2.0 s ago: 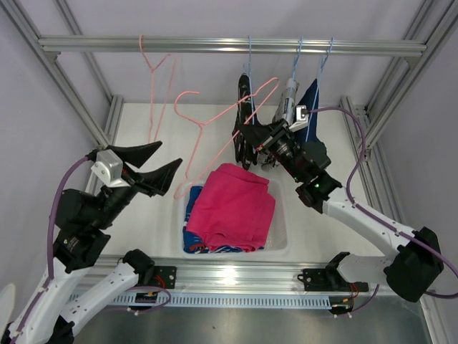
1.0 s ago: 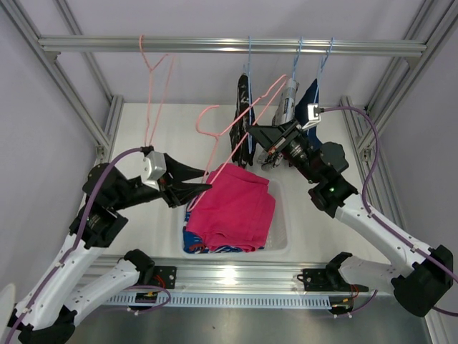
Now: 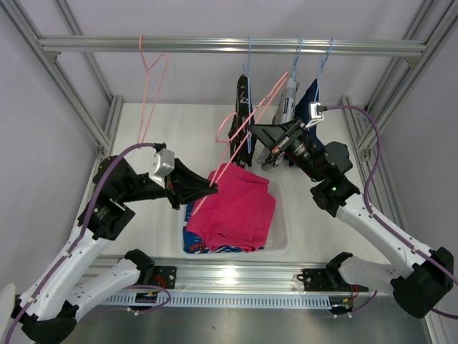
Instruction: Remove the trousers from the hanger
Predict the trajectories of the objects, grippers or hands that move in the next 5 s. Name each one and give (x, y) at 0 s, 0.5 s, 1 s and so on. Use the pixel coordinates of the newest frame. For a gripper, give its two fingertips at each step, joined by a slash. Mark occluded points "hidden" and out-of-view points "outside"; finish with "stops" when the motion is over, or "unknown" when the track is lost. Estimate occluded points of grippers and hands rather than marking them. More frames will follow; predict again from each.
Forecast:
pink wire hanger: (239, 138) (248, 143) (250, 133) (230, 116) (202, 106) (178, 105) (170, 129) (174, 119) (174, 103) (180, 97) (187, 91)
robot's left gripper: (218, 186)/(218, 189) (219, 190)/(219, 190) (216, 168)/(216, 168) (202, 149)/(202, 149) (177, 139)/(177, 139) (159, 140)/(159, 140) (158, 149)/(158, 149) (165, 135)/(165, 135) (162, 121)/(162, 121) (177, 114)/(177, 114) (179, 113)/(179, 113)
robot's right gripper: (250, 125)/(250, 125) (246, 124)/(246, 124) (241, 128)/(244, 130) (243, 138)/(249, 139) (255, 149)/(264, 147) (267, 162)/(278, 157) (268, 168)/(282, 163) (264, 174)/(279, 171) (260, 173)/(275, 170) (257, 177)/(272, 173) (255, 175)/(269, 172)

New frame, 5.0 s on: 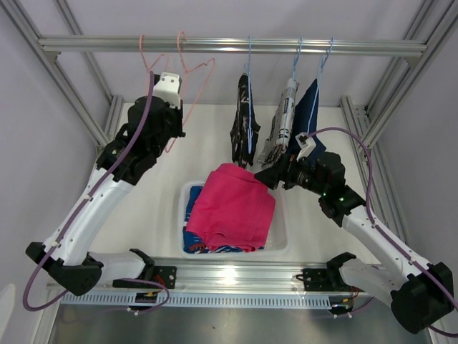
pink wire hanger: (188, 91) (188, 92) (185, 91) (182, 92) (178, 93) (173, 84) (171, 77) (177, 83) (186, 93) (193, 84) (191, 89)
robot's left gripper: (179, 113)/(179, 113) (178, 114)/(178, 114) (177, 112)/(177, 112) (173, 110)/(173, 110) (169, 107)/(169, 107) (163, 94)/(163, 94) (165, 92)/(165, 92) (171, 100)/(171, 100) (179, 112)/(179, 112) (163, 123)/(180, 126) (140, 131)/(171, 134)

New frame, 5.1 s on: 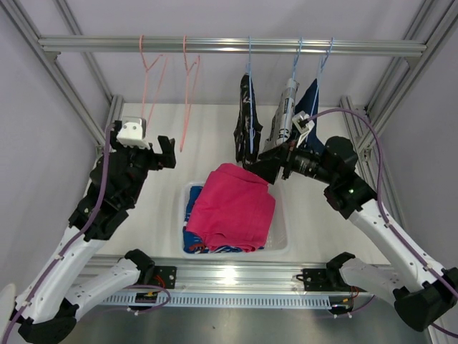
pink wire hanger: (190, 92) (194, 84) (191, 90) (193, 90) (193, 89) (192, 90) (193, 89) (190, 91) stops
black and white patterned trousers: (247, 124) (244, 124) (245, 124) (246, 124) (244, 123) (246, 122) (246, 121) (253, 106) (258, 113) (263, 121) (260, 123)
robot's left gripper: (142, 136)/(174, 139) (166, 132)/(194, 140) (215, 90)/(238, 100) (242, 88)/(264, 92) (256, 116)/(267, 117) (258, 105)/(264, 106) (258, 104)/(261, 104) (259, 104)/(259, 104) (261, 104)/(261, 104) (265, 101)/(265, 101) (263, 100)/(263, 100)
robot's right gripper: (249, 166)/(259, 155) (244, 187)/(255, 172) (242, 223)/(256, 207) stops

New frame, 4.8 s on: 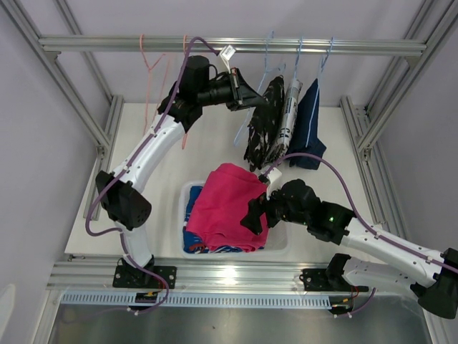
light blue wire hanger: (260, 95) (246, 91) (247, 78) (230, 86) (202, 106) (195, 127) (188, 142) (181, 144) (180, 144) (180, 143) (187, 141)
black and white patterned trousers: (265, 123) (251, 124) (254, 113) (247, 116) (229, 132) (212, 142) (202, 149) (202, 150) (202, 149) (202, 149) (208, 150)
robot's left gripper: (265, 100)/(265, 100) (249, 93)/(249, 93) (248, 81)/(248, 81) (237, 88)/(237, 88) (194, 110)/(194, 110) (195, 140)/(195, 140) (188, 150)/(188, 150) (185, 149)/(185, 149) (183, 149)/(183, 149) (184, 148)/(184, 148) (183, 145)/(183, 145)
robot's right gripper: (241, 222)/(257, 207) (241, 222)/(257, 207) (241, 222)/(257, 207) (242, 218)/(259, 203) (241, 200)/(263, 186) (223, 198)/(246, 183) (201, 196)/(226, 180) (188, 185)/(212, 170) (178, 170)/(203, 155) (184, 160)/(189, 157) (193, 154)/(193, 154)

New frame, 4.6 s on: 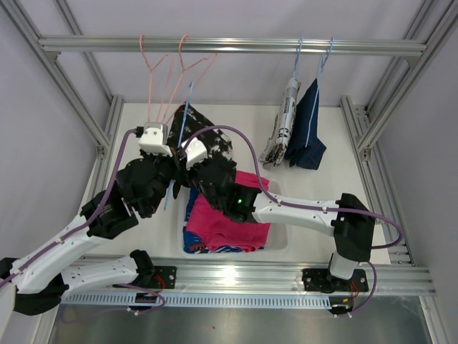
pink wire hanger: (182, 87) (185, 88) (187, 90) (193, 91) (189, 91) (192, 91) (193, 91) (193, 91) (195, 91) (190, 91) (195, 91)
light blue wire hanger: (180, 143) (190, 141) (200, 139) (209, 140) (224, 155) (226, 159) (213, 149) (197, 135) (196, 133) (191, 130) (186, 130)
black and white patterned trousers: (202, 148) (210, 151) (218, 153) (236, 143) (256, 128) (261, 124) (286, 144) (318, 170) (287, 191) (261, 201) (247, 210)
robot's left gripper: (184, 148)/(184, 148) (186, 144)/(186, 144) (190, 146)/(190, 146) (193, 148)/(193, 148) (212, 156)/(212, 156) (218, 162)/(218, 162) (197, 149)/(197, 149) (181, 143)/(181, 143) (180, 142)/(180, 142) (173, 141)/(173, 141) (171, 140)/(171, 140)
robot's right gripper: (187, 157)/(187, 157) (198, 148)/(198, 148) (214, 124)/(214, 124) (246, 112)/(246, 112) (273, 86)/(273, 86) (269, 77)/(269, 77) (310, 102)/(310, 101) (334, 127)/(334, 127) (291, 165)/(291, 165) (238, 180)/(238, 180) (210, 210)/(210, 210)

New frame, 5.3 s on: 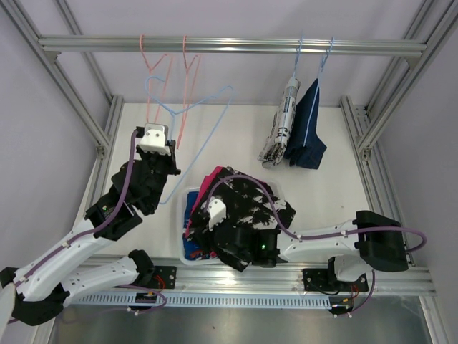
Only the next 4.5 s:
light blue wire hanger: (188, 130) (190, 130) (192, 131) (193, 131) (194, 131) (197, 135) (200, 132) (210, 105) (228, 77) (239, 70)
robot's left gripper: (173, 140)/(173, 140) (174, 141)/(174, 141) (177, 141)/(177, 141) (177, 141)/(177, 141) (179, 142)/(179, 142) (181, 142)/(181, 142) (180, 144)/(180, 144) (194, 111)/(194, 111) (211, 88)/(211, 88) (226, 80)/(226, 80)
robot's right gripper: (196, 238)/(209, 225) (197, 230)/(208, 218) (215, 226)/(219, 224) (213, 215)/(218, 212) (221, 206)/(227, 203) (219, 217)/(230, 212) (237, 220)/(251, 213) (249, 220)/(265, 211) (265, 213)/(282, 203) (262, 217)/(280, 206)

